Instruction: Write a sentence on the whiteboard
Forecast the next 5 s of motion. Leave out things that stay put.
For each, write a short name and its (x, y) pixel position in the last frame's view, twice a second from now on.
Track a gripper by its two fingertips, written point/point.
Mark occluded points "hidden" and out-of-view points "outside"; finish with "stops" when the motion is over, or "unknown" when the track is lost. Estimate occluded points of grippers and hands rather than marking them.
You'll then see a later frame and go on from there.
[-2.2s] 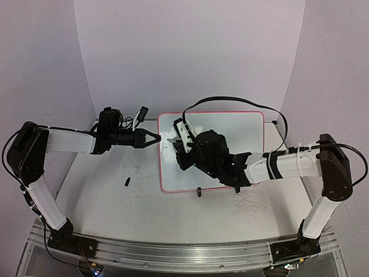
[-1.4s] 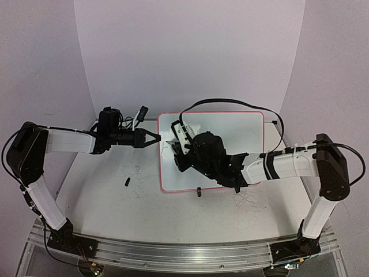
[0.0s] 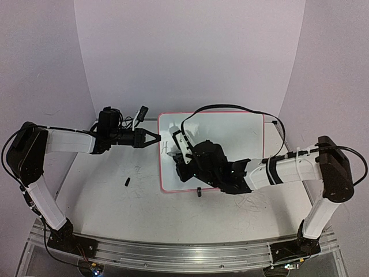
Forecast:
whiteboard marker: (179, 159) (180, 157) (181, 155) (181, 153) (181, 155) (181, 156) (181, 157) (181, 157) (182, 158) (183, 156) (184, 152)
right gripper: (174, 158)/(176, 155) (174, 156)/(177, 152) (175, 154)/(177, 150) (176, 152)/(178, 149) (175, 154)/(178, 150) (175, 155)/(178, 151) (175, 155)/(178, 152) (176, 156)/(178, 153) (177, 157)/(179, 153) (177, 155)/(180, 152) (178, 151)/(180, 148)

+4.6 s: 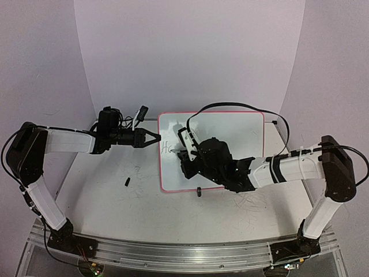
right gripper: (178, 155)/(180, 151) (178, 149)/(180, 147) (178, 154)/(180, 151) (180, 156)/(182, 152) (182, 152)/(184, 149) (183, 151)/(186, 147) (185, 152)/(187, 148) (184, 153)/(186, 149) (181, 151)/(184, 148) (180, 150)/(182, 147) (180, 154)/(182, 151)

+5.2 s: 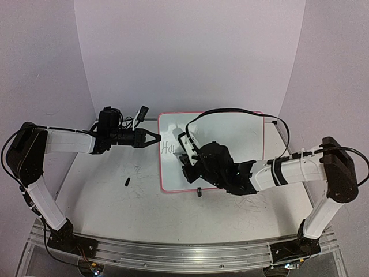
whiteboard marker: (186, 159) (186, 164) (186, 157) (186, 151) (186, 151) (187, 151) (188, 153) (188, 154) (187, 156) (190, 154) (191, 152)
right gripper: (180, 158)/(182, 155) (180, 163)/(182, 160) (180, 156)/(182, 152) (180, 150)/(183, 147) (180, 150)/(183, 147) (181, 150)/(183, 147) (183, 151)/(185, 149) (182, 153)/(184, 150) (181, 154)/(183, 151) (185, 152)/(187, 149) (185, 150)/(188, 147)

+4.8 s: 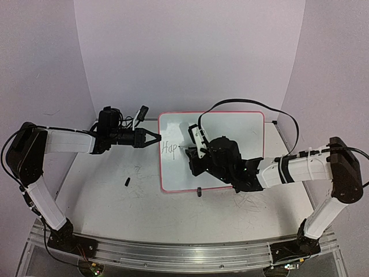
whiteboard marker: (191, 153) (191, 151) (190, 155) (190, 163) (191, 162) (191, 152) (191, 153) (192, 154) (192, 155) (193, 155) (195, 152)
right gripper: (186, 151)/(188, 148) (185, 149)/(187, 146) (185, 153)/(187, 150) (185, 161)/(187, 158) (186, 160)/(188, 156) (186, 151)/(188, 147) (186, 151)/(188, 148) (186, 152)/(189, 149) (187, 154)/(189, 151) (188, 153)/(191, 150) (190, 150)/(192, 147)

